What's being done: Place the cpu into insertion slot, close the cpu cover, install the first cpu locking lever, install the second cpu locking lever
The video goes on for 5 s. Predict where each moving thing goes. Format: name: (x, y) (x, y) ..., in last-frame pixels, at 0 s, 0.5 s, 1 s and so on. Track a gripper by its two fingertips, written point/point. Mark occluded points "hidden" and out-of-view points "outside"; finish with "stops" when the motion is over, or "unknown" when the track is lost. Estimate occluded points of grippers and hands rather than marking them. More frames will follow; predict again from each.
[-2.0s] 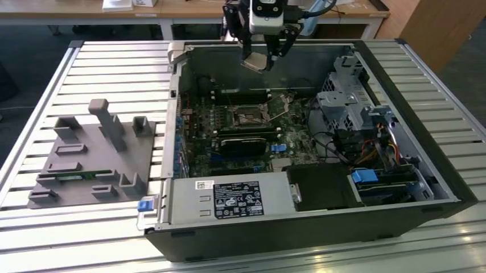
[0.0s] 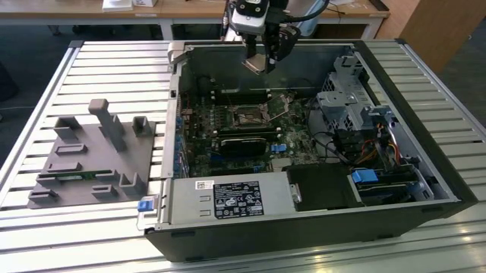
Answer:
silver cpu chip: (257, 64) (257, 65) (257, 65) (257, 66) (257, 67) (257, 68) (257, 69) (257, 72) (257, 74) stops
gripper: (267, 79)/(251, 67) (267, 80)/(252, 68) (267, 81)/(253, 68) (266, 82)/(254, 68) (266, 83)/(255, 69) (266, 84)/(256, 70) (265, 86)/(257, 72) (264, 89)/(258, 74) (263, 91)/(258, 76) (263, 93)/(258, 78) (263, 95)/(258, 80)

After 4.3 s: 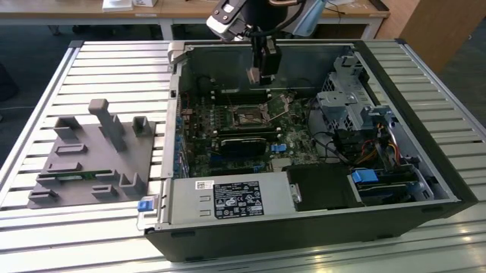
silver cpu chip: (257, 76) (257, 78) (257, 79) (257, 81) (257, 82) (256, 83) (256, 84) stops
gripper: (263, 92)/(258, 77) (263, 94)/(258, 79) (263, 96)/(258, 81) (263, 97)/(258, 83) (262, 98)/(258, 84) (262, 99)/(258, 85) (262, 100)/(258, 85) stops

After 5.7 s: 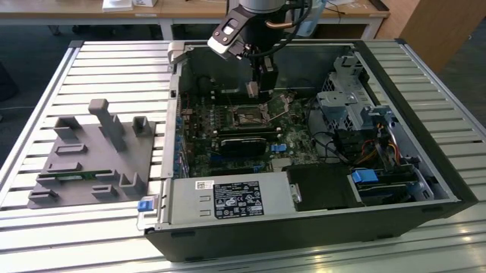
silver cpu chip: (255, 89) (255, 90) (255, 91) (255, 93) (254, 94) (254, 95) (254, 96) (254, 97) stops
gripper: (262, 105)/(257, 90) (262, 106)/(257, 91) (261, 106)/(257, 92) (261, 108)/(257, 94) (261, 110)/(257, 95) (260, 111)/(256, 96) (259, 111)/(256, 97) (259, 113)/(255, 99) stops

